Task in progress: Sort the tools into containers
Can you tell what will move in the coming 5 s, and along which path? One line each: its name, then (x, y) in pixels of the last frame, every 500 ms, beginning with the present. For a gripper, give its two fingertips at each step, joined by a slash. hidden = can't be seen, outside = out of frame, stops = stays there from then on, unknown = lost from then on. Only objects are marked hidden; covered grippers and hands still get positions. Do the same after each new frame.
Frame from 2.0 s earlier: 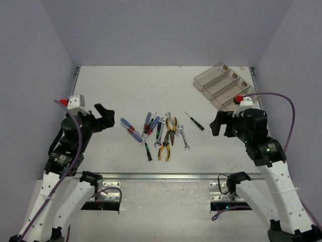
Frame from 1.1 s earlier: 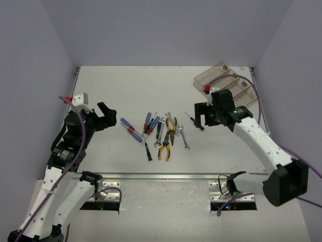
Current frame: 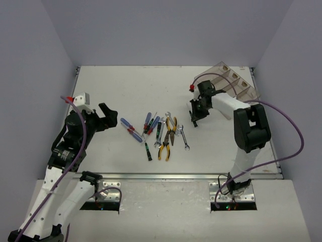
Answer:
black-green precision screwdriver: (192, 116) (206, 74) (210, 75) (208, 77) (207, 78) (207, 78) (207, 78) (207, 78) (207, 78) hidden (207, 78)
black-green precision screwdriver: (158, 133) (158, 133) (158, 133) (158, 133) (158, 133) (158, 133) (156, 132) (157, 131) (169, 118) (200, 81) (208, 76)
blue-red screwdriver: (146, 124) (146, 124) (146, 124) (146, 124) (146, 124) (146, 124) (146, 124) (143, 124) (138, 124) stops
robot's left gripper: (98, 115)/(116, 112) (92, 115)/(111, 111) (94, 116)/(112, 111) (95, 116)/(113, 112) (91, 117)/(109, 111) (93, 117)/(111, 112) (93, 117)/(112, 112) (93, 116)/(112, 112) (93, 116)/(112, 111) (94, 116)/(113, 112) (96, 116)/(114, 112)
robot's right gripper: (194, 121)/(194, 121) (206, 73)/(206, 73) (211, 73)/(211, 74) (204, 64)/(215, 72) (162, 112)/(171, 110) (158, 130)/(162, 129) (156, 129)/(159, 129) (156, 129)/(157, 129) (163, 116)/(164, 116) (207, 73)/(207, 74) (210, 73)/(211, 73)

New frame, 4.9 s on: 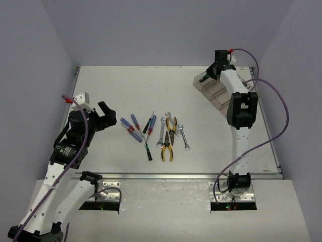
black-green precision screwdriver: (207, 76) (211, 76) (209, 80) stops
black-green precision screwdriver: (148, 124) (148, 124) (148, 124) (148, 124) (148, 124) (146, 123) (147, 119) (166, 119) (175, 119) (198, 81) (211, 72)
robot's left gripper: (96, 116)/(114, 112) (97, 116)/(115, 112) (104, 116)/(122, 112) (141, 119)/(148, 119) (142, 125)/(146, 126) (144, 126)/(147, 126) (146, 123)/(147, 123) (169, 123)/(170, 123) (173, 127)/(174, 127) (146, 116)/(162, 115) (124, 125)/(142, 124)
robot's right gripper: (209, 73)/(209, 73) (214, 65)/(219, 71) (197, 65)/(210, 72) (187, 119)/(201, 120) (186, 129)/(199, 129) (186, 131)/(199, 131) (178, 131)/(188, 132) (171, 121)/(176, 123) (171, 119)/(171, 119) (191, 90)/(191, 90) (216, 67)/(216, 67)

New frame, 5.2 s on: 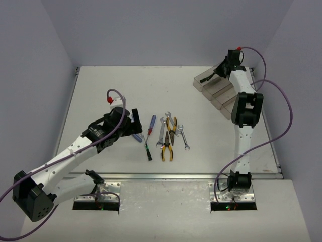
black-green precision screwdriver: (213, 74) (213, 81) stops
black-green precision screwdriver: (147, 149) (147, 149) (147, 149) (147, 149) hidden hidden (176, 128) (187, 119) (200, 96) (213, 68) (211, 77)
robot's left gripper: (122, 127)/(140, 125) (123, 139)/(140, 137) (135, 148)/(151, 146) (145, 154)/(152, 153) (149, 155)/(150, 155) (158, 148)/(160, 148) (180, 130)/(181, 130) (179, 126)/(186, 128) (131, 125)/(150, 124) (113, 129)/(134, 130) (109, 128)/(130, 127)
robot's right gripper: (215, 70)/(216, 71) (210, 62)/(221, 71) (193, 83)/(208, 86) (194, 107)/(208, 111) (192, 109)/(204, 112) (186, 116)/(196, 119) (177, 123)/(182, 125) (180, 121)/(180, 121) (205, 91)/(206, 91) (215, 64)/(216, 65) (208, 61)/(219, 70)

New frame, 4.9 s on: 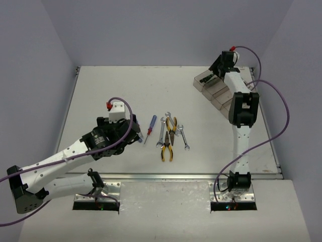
blue-red screwdriver: hidden hidden (130, 127) (130, 127) (130, 127) (131, 124) (131, 118) (157, 132) (161, 129) (184, 113) (215, 82)
robot's left gripper: (109, 128)/(130, 127) (109, 129)/(129, 123) (111, 126)/(125, 117) (120, 120)/(126, 116) (122, 121)/(126, 119) (124, 119)/(125, 119) (123, 112)/(124, 111) (156, 114)/(157, 114) (162, 114)/(164, 114) (142, 107)/(158, 100) (121, 123)/(139, 118)
robot's right gripper: (211, 67)/(217, 72) (209, 55)/(224, 61) (196, 107)/(212, 110) (192, 120)/(206, 122) (191, 120)/(205, 121) (191, 120)/(205, 122) (184, 120)/(196, 120) (159, 131)/(168, 130) (159, 126)/(160, 126) (185, 109)/(186, 110) (216, 78)/(217, 79)

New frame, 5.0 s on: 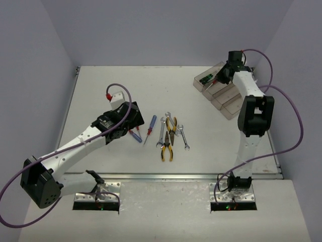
blue-red screwdriver: (215, 82) (219, 82) (220, 89) stops
blue-red screwdriver: (136, 124) (136, 124) (136, 124) (136, 124) (138, 121) (144, 119) (162, 124) (167, 125) (209, 86) (222, 77) (219, 82)
robot's left gripper: (121, 123)/(138, 118) (121, 127)/(139, 123) (123, 129)/(140, 124) (128, 121)/(137, 118) (136, 117)/(137, 117) (139, 115)/(140, 114) (161, 118)/(163, 118) (155, 118)/(167, 114) (124, 118)/(141, 111) (117, 134)/(133, 126) (120, 136)/(136, 128)
robot's right gripper: (216, 78)/(217, 79) (221, 74)/(224, 77) (215, 69)/(224, 76) (195, 118)/(206, 120) (195, 124)/(205, 125) (181, 131)/(189, 130) (161, 130)/(166, 129) (160, 128)/(162, 128) (204, 86)/(206, 87) (222, 77)/(224, 78) (219, 75)/(228, 82)

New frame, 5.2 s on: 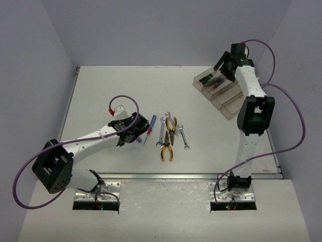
blue-red screwdriver: (133, 134) (133, 134) (140, 132) (157, 128) (170, 123) (208, 95) (218, 81) (218, 86) hidden (219, 90) (219, 90)
blue-red screwdriver: (150, 129) (150, 129) (150, 129) (150, 129) (150, 129) (150, 129) (150, 129) (150, 129) (151, 128) (154, 129) (157, 130)
robot's left gripper: (124, 138)/(140, 129) (127, 140)/(138, 133) (134, 135)/(135, 134) (158, 128)/(159, 128) (154, 128)/(167, 126) (129, 125)/(146, 122) (121, 129)/(139, 127) (130, 131)/(148, 130) (143, 125)/(154, 125) (147, 129)/(149, 129) (164, 127)/(165, 126)
robot's right gripper: (215, 70)/(225, 77) (186, 115)/(197, 117) (177, 123)/(185, 124) (154, 137)/(158, 136) (160, 137)/(161, 137) (205, 94)/(207, 96) (218, 85)/(219, 86) (214, 77)/(223, 84) (191, 114)/(201, 116) (181, 129)/(190, 130) (160, 144)/(164, 142)

